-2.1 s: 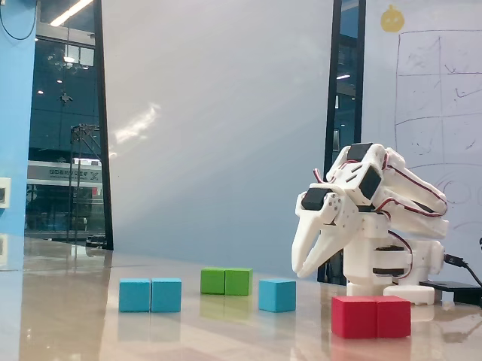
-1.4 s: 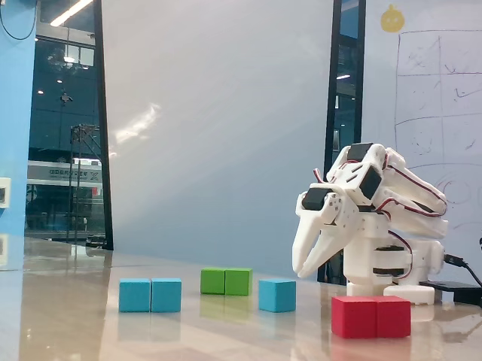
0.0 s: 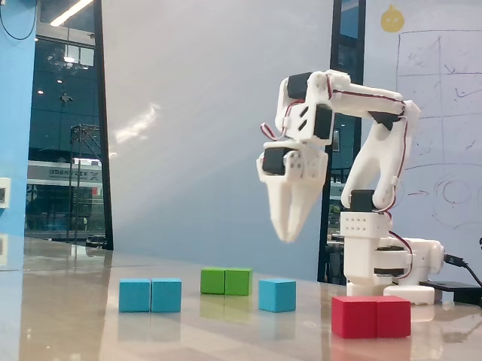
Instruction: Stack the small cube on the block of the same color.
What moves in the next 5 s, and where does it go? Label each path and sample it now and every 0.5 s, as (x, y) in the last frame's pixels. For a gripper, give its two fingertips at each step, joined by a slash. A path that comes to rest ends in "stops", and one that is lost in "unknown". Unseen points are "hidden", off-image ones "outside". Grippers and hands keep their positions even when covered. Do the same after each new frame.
small blue cube: (277, 295) (277, 295) (277, 295) (277, 295) (277, 295) (276, 295) (273, 296) (272, 296) (270, 296) (249, 280) (202, 242)
gripper: (288, 242)/(288, 242) (279, 262)/(279, 262) (283, 270)/(276, 268) (284, 270)/(251, 263) (288, 277)/(255, 274) (290, 289)/(255, 289) (287, 293)/(248, 292) (284, 304)/(245, 304) (280, 307)/(261, 306) (272, 301)/(253, 299) (217, 233)/(195, 225)

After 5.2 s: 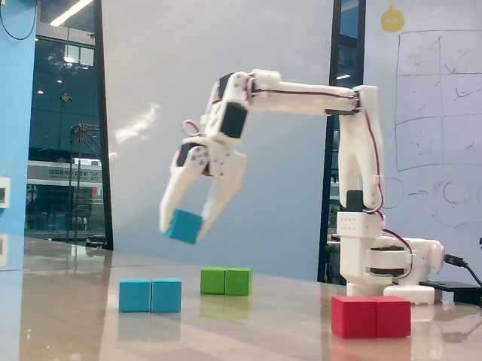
small blue cube: (183, 226) (168, 252) (168, 263) (166, 265) stops
gripper: (193, 240)/(170, 232) (175, 268)/(151, 263) (177, 276)/(153, 272) (177, 276)/(137, 269) (172, 273)/(125, 265) (165, 263)/(120, 254) (213, 227)/(169, 210) (286, 243)/(256, 221) (294, 276)/(293, 275) (297, 275)/(297, 275) (300, 278)/(300, 278)

